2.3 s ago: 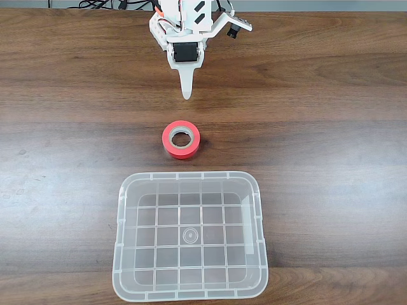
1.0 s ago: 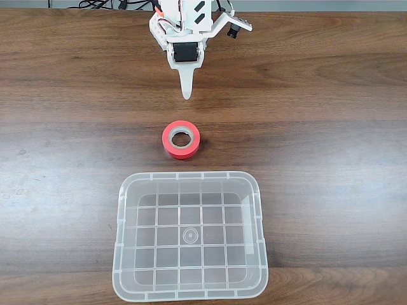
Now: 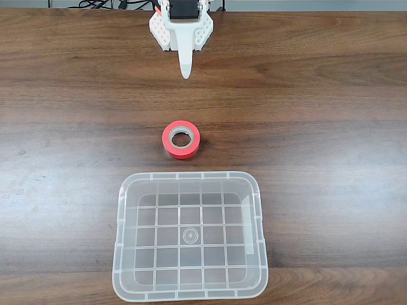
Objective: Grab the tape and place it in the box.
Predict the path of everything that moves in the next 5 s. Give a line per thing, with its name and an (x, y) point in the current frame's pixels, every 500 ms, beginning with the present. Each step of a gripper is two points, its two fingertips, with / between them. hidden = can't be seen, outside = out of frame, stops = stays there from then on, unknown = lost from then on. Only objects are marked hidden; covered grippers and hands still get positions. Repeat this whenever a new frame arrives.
red tape roll: (181, 139) (181, 139) (181, 139) (181, 139) (181, 139) (180, 138) (179, 134) (178, 130) (175, 118) (190, 118) (198, 185)
gripper: (187, 83)/(187, 83) (188, 108)/(188, 108) (186, 131)/(186, 131) (186, 133)/(185, 131) (179, 135)/(178, 123) (179, 137)/(178, 125) (179, 137)/(179, 133) (179, 132)/(178, 128) (175, 120)/(175, 116) (189, 120)/(188, 117) (199, 184)/(198, 180)

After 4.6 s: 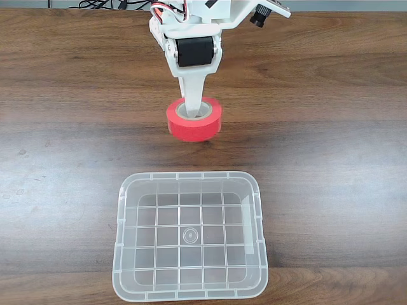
red tape roll: (194, 119) (198, 202) (200, 238) (198, 239) (196, 239) stops
gripper: (194, 123)/(193, 120) (200, 201)/(199, 196) (202, 238)/(201, 233) (201, 234)/(199, 221) (201, 229)/(198, 216) (199, 192)/(199, 192) (195, 124)/(195, 124) (189, 93)/(189, 93) (189, 103)/(189, 103) (190, 109)/(190, 109) (189, 109)/(189, 109)

